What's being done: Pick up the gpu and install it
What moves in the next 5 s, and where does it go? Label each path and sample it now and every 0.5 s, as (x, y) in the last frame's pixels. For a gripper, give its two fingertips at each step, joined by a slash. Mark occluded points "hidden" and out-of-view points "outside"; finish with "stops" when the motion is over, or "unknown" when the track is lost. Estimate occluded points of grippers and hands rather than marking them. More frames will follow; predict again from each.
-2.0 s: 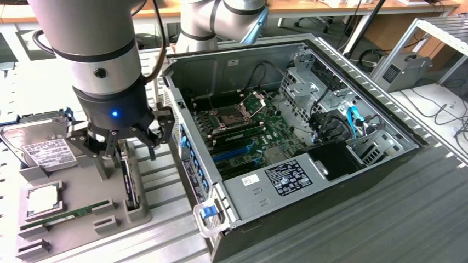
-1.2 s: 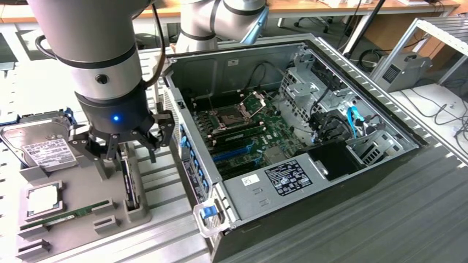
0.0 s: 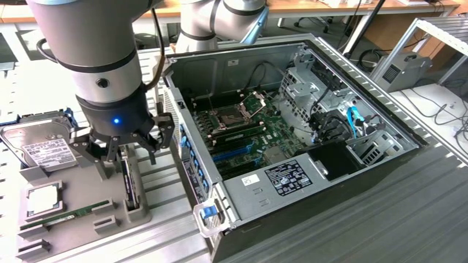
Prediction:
gripper: (152, 161)/(121, 168) (152, 161)/(121, 169) (152, 162)/(121, 169) (151, 163)/(120, 170) (149, 164)/(119, 171) (148, 165)/(118, 172) (147, 165)/(117, 173) (146, 165)/(116, 172) stops

